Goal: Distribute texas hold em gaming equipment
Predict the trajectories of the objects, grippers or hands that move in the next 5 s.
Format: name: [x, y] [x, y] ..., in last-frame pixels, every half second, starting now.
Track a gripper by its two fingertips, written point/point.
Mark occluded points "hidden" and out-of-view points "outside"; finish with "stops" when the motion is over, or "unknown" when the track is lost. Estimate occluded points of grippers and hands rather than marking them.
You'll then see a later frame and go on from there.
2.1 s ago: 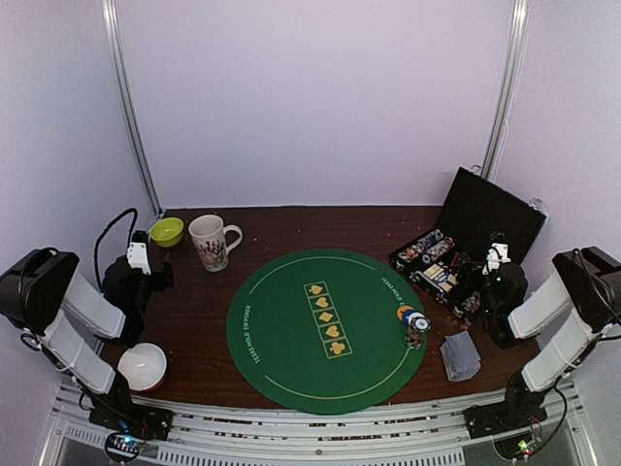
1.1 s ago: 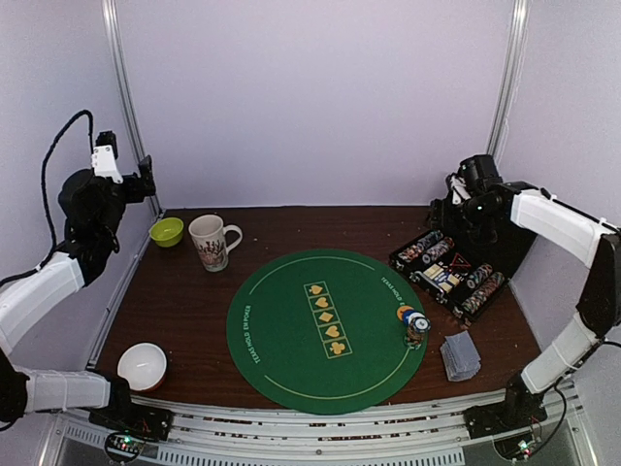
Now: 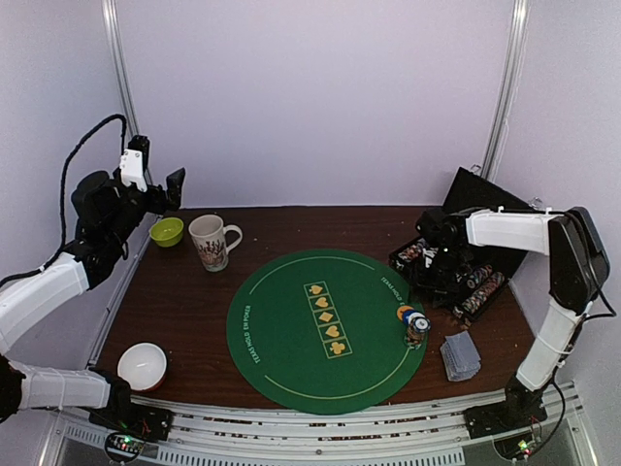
white dealer button: [415, 319] [415, 320] [415, 320] [423, 325] [430, 328] [430, 328] [430, 328] [433, 328] [437, 320] [436, 292] [399, 279]
left gripper: [184, 168]/[171, 176] [185, 169]/[172, 176] [186, 169]/[173, 177] [186, 169]/[173, 177] [186, 170]/[173, 178] [186, 172]/[173, 180] [187, 173]/[174, 181] [187, 173]/[174, 181] [188, 173]/[174, 181] [190, 175]/[175, 183] [194, 178]/[179, 185]
right gripper: [411, 296]/[439, 303] [407, 308]/[434, 311] [405, 318]/[429, 316] [415, 316]/[439, 315] [424, 315]/[447, 316] [423, 318]/[447, 322] [422, 322]/[444, 325] [426, 322]/[443, 324] [429, 316]/[445, 316] [428, 289]/[445, 289] [391, 277]/[407, 275]

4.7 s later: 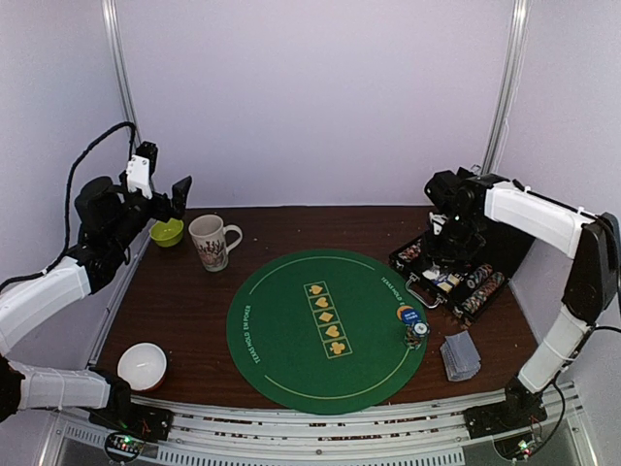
white dealer button: [434, 269] [380, 284] [372, 294] [370, 298] [370, 298] [370, 298] [370, 298] [370, 298] [370, 298] hidden hidden
blue small blind button: [410, 317] [410, 317] [410, 317] [410, 317] [410, 317] [410, 317] [410, 317] [412, 317] [412, 310] [383, 335] [343, 372]
left gripper: [191, 176]/[177, 183] [196, 179]/[180, 185] [197, 179]/[181, 186] [198, 184]/[182, 191] [200, 195]/[185, 201] [201, 199]/[186, 205] [201, 199]/[186, 205] [201, 199]/[186, 205] [200, 198]/[186, 204] stops
right gripper: [427, 265]/[442, 266] [371, 283]/[388, 279] [358, 294]/[389, 288] [378, 299]/[415, 293] [396, 309]/[430, 301] [400, 317]/[429, 307] [400, 319]/[426, 312] [402, 319]/[424, 313] [403, 312]/[422, 306] [374, 338]/[392, 330] [332, 378]/[350, 367]

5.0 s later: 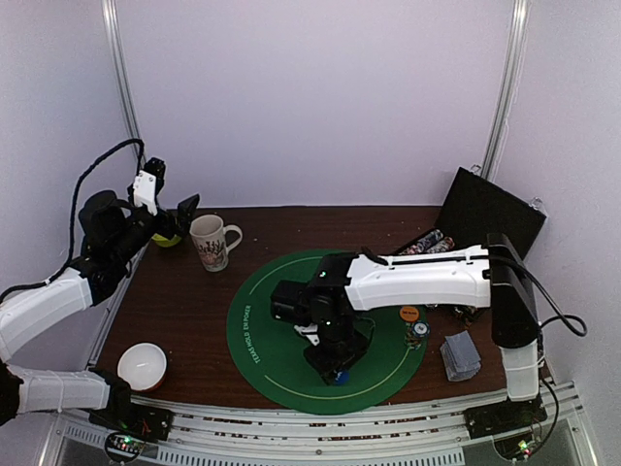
blue small blind button: [339, 376] [297, 389] [287, 386] stops
orange big blind button: [408, 314] hidden hidden hidden [408, 314] [408, 314] [408, 314] [407, 314] [399, 297] hidden [260, 249]
left gripper: [199, 194]/[184, 201] [199, 196]/[184, 203] [200, 198]/[185, 204] [200, 198]/[185, 204] [200, 198]/[185, 204] [204, 202]/[188, 209] [206, 204]/[189, 211] [206, 204]/[189, 211] [208, 205]/[190, 212] [246, 195]/[230, 183] [249, 217]/[238, 206]
right gripper: [328, 382]/[345, 371] [287, 395]/[305, 385] [277, 392]/[294, 382] [278, 379]/[309, 363] [337, 289]/[376, 280] [381, 300]/[420, 291] [395, 316]/[428, 306] [398, 318]/[419, 310] [391, 300]/[409, 292] [300, 276]/[311, 281] [269, 261]/[279, 261]

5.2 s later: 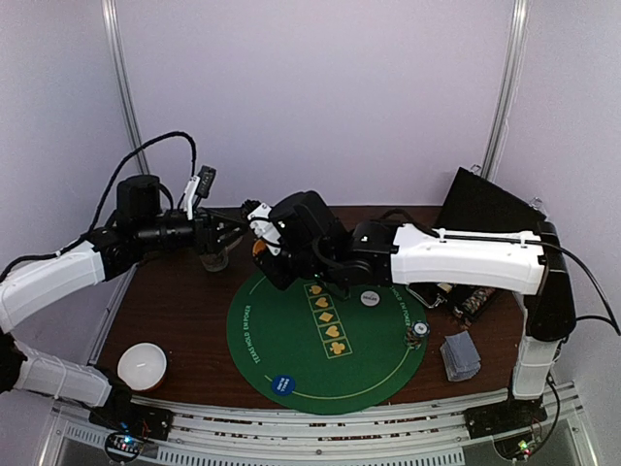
orange big blind button: [260, 249] hidden hidden [242, 285] [248, 302] stops
blue-green poker chip stack: [419, 330] [419, 330] [419, 330] [419, 330] [419, 330] [419, 330] [419, 330] [419, 330] [419, 330] [419, 328] [418, 312]
left gripper: [248, 229]/[241, 220] [260, 244]/[252, 235] [258, 254]/[254, 246] [243, 284]/[240, 278] [249, 300]/[246, 294] [246, 290]/[240, 281] [244, 257]/[238, 246] [243, 249]/[237, 237] stops
right gripper: [257, 254]/[266, 250] [254, 256]/[263, 250] [250, 264]/[259, 256] [296, 266]/[314, 287] [324, 267]/[339, 285] [342, 257]/[357, 270] [389, 296]/[421, 288] [399, 331]/[432, 320] [405, 335]/[432, 326] [408, 332]/[430, 324] [406, 314]/[427, 306]

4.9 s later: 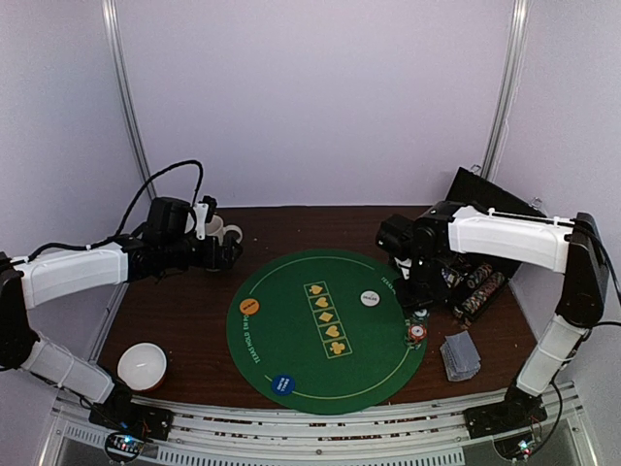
blue-green poker chip stack: [419, 314] [405, 300] [346, 345] [322, 379] [317, 387] stops
left gripper: [243, 249]/[237, 237] [242, 241]/[235, 231] [232, 234]/[220, 226] [219, 230]/[207, 223] stops
right gripper: [408, 316]/[429, 308] [392, 303]/[414, 295] [334, 351]/[355, 339] [311, 385]/[331, 372] [306, 394]/[326, 380] [300, 390]/[324, 376] [290, 376]/[325, 360] [296, 345]/[328, 327] [405, 322]/[442, 313] [402, 333]/[434, 323] [408, 341]/[429, 333]

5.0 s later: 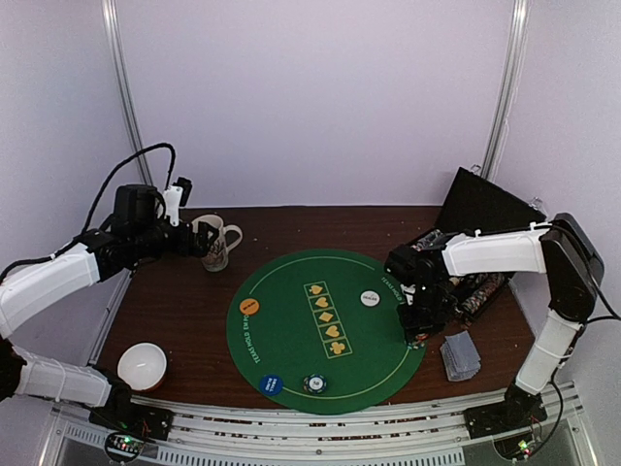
red poker chip stack: [417, 334] [351, 333] [293, 332] [293, 331] [292, 330] [292, 330] [292, 330] hidden hidden hidden hidden
left gripper: [218, 232]/[207, 225] [218, 235]/[207, 227] [219, 237]/[207, 229] [220, 239]/[209, 231] [221, 237]/[210, 229] [236, 225]/[223, 221] [292, 320]/[277, 318] [300, 342]/[284, 341] [298, 340]/[284, 338] [288, 329]/[275, 327] [270, 297]/[259, 297]
right gripper: [408, 342]/[429, 333] [342, 340]/[362, 330] [282, 339]/[303, 327] [282, 337]/[304, 326] [266, 339]/[309, 322] [306, 289]/[341, 275] [391, 296]/[422, 300] [404, 302]/[433, 305] [404, 304]/[433, 306] [404, 303]/[433, 304] [406, 299]/[434, 302]

